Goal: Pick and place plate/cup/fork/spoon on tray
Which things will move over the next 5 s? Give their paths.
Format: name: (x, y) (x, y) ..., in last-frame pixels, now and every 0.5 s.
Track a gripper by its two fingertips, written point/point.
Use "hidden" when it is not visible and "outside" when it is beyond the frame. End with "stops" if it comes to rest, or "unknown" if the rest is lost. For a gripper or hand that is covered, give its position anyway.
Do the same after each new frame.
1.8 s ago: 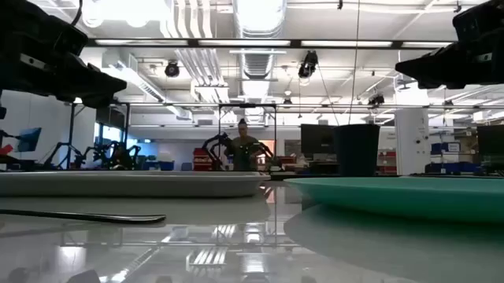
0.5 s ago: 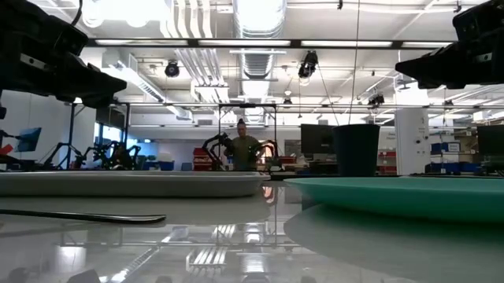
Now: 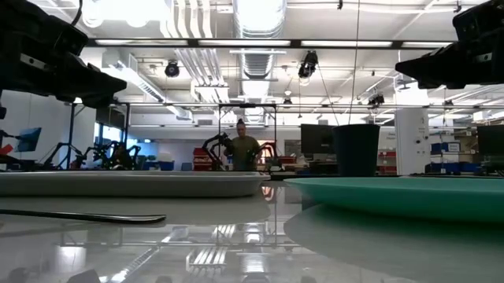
left gripper: (126, 83)/(124, 86) (126, 83)/(124, 86) (125, 24)/(123, 28) (106, 0)/(102, 0) (132, 0)/(128, 0) (190, 0)/(184, 0) (239, 43)/(233, 43) (286, 57)/(277, 56) (318, 88)/(307, 91) (341, 124)/(328, 132) (342, 152)/(328, 165)
right gripper: (395, 66)/(397, 69) (395, 66)/(397, 69) (395, 66)/(397, 69) (399, 26)/(402, 30) (409, 7)/(413, 9) (413, 0)/(417, 0) (413, 0)/(417, 0) (410, 0)/(413, 0) stops

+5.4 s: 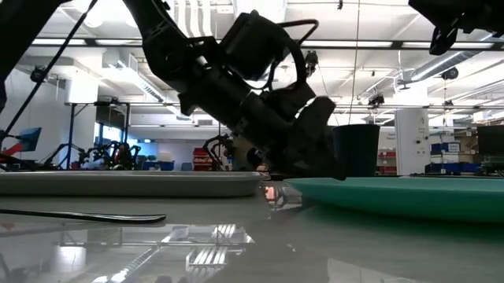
green plate: (421, 197) (421, 196) (420, 195) (418, 193) (414, 186) (405, 170) (341, 140) (263, 105) (201, 114) (183, 140) (184, 152)
left gripper: (344, 177)/(328, 182) (342, 179)/(330, 183) (340, 180)/(332, 184) (339, 174)/(332, 177) (339, 156)/(333, 159) (338, 117)/(333, 120) (295, 83)/(290, 86) (241, 50)/(236, 53) (185, 64)/(180, 66) (161, 99)/(153, 100) (158, 111)/(145, 111)

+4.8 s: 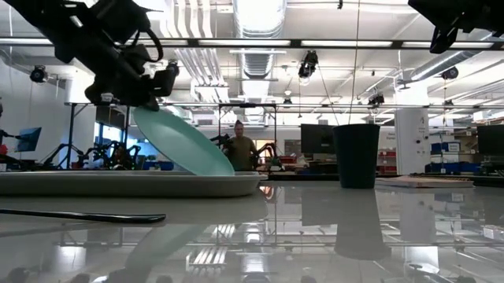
green plate: (184, 146) (185, 160) (185, 174) (185, 177) (184, 177) (178, 177) stops
left gripper: (158, 108)/(146, 108) (158, 117)/(144, 116) (157, 126)/(142, 124) (191, 130)/(183, 128) (187, 175)/(178, 175) (175, 176)/(167, 175) (193, 129)/(188, 127) (210, 71)/(206, 71) (209, 52)/(205, 52) (202, 46)/(198, 47) (195, 42)/(191, 44)
right gripper: (408, 2)/(410, 4) (408, 2)/(410, 4) (408, 2)/(410, 4) (408, 2)/(410, 4) (408, 2)/(410, 4) (407, 2)/(409, 5) (398, 12)/(400, 15) (377, 36)/(379, 40) (372, 79)/(379, 83) (366, 101)/(373, 103) (354, 106)/(359, 106)

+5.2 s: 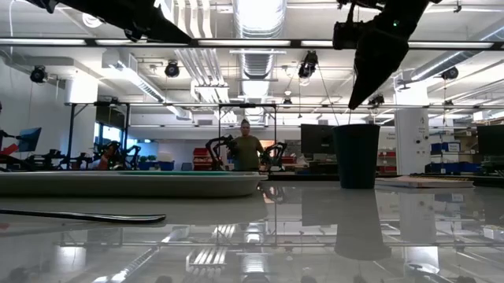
dark blue cup: (357, 156) (353, 151) (349, 147) (333, 130) (263, 116) (234, 135) (227, 143) (224, 148) stops
left gripper: (191, 41)/(187, 42) (191, 42)/(187, 43) (191, 43)/(187, 44) (191, 43)/(187, 45) (191, 43)/(187, 45) (191, 43)/(187, 45) (191, 43)/(187, 45) (191, 43)/(187, 45) (199, 46)/(195, 48) (212, 52)/(206, 54) (225, 57)/(218, 59)
right gripper: (350, 108)/(354, 108) (348, 112)/(352, 112) (346, 117)/(350, 117) (333, 107)/(337, 107) (266, 91)/(270, 92) (234, 107)/(239, 108) (232, 103)/(236, 103) (234, 92)/(239, 93) (257, 73)/(262, 75) (294, 49)/(299, 52) (331, 25)/(337, 28)

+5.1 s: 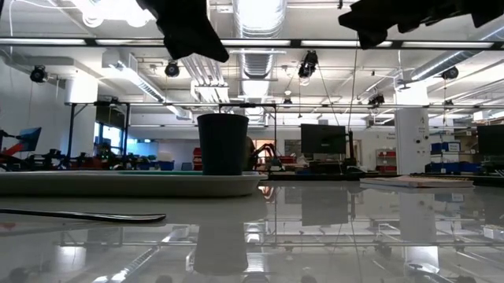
dark blue cup: (223, 149) (223, 149) (221, 149) (198, 146) (160, 141) (122, 135) (105, 141) (87, 148) stops
left gripper: (228, 58)/(220, 61) (230, 84)/(219, 83) (234, 103)/(219, 99) (209, 107)/(197, 102) (170, 108)/(160, 105) (131, 108)/(124, 108) (112, 118)/(106, 117) (94, 127)/(87, 126) (100, 119)/(92, 116) (112, 102)/(104, 99) (134, 75)/(128, 71)
right gripper: (339, 20)/(344, 24) (345, 29)/(350, 32) (345, 33)/(350, 36) (345, 33)/(350, 37) (345, 34)/(350, 37) (346, 35)/(350, 38) (346, 35)/(350, 38) (346, 35)/(350, 38) (346, 35)/(350, 38) (346, 36)/(350, 39) (356, 45)/(359, 48)

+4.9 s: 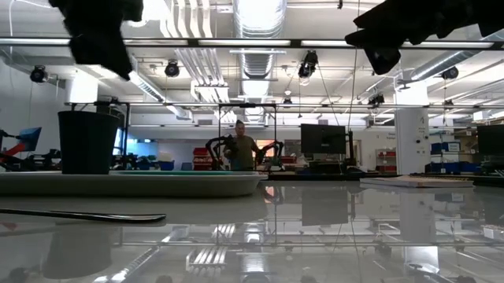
red-handled fork: hidden hidden hidden hidden hidden hidden (493, 166) (441, 133) (349, 99) (273, 95) (235, 116)
left gripper: (130, 79)/(124, 75) (149, 56)/(144, 54) (168, 33)/(163, 34) (187, 9)/(183, 13) (186, 10)/(182, 14) (186, 11)/(182, 15) (186, 10)/(182, 14) (182, 5)/(178, 7) (168, 0)/(164, 0) (157, 0)/(154, 0) (157, 0)/(154, 0)
right gripper: (345, 38)/(349, 41) (398, 75)/(401, 77) (451, 112)/(452, 113) (502, 149)/(502, 149) (502, 173)/(502, 173) (502, 193)/(502, 193) (493, 175)/(495, 175) (429, 129)/(434, 130) (328, 85)/(333, 88) (257, 81)/(261, 84) (219, 103)/(223, 105)

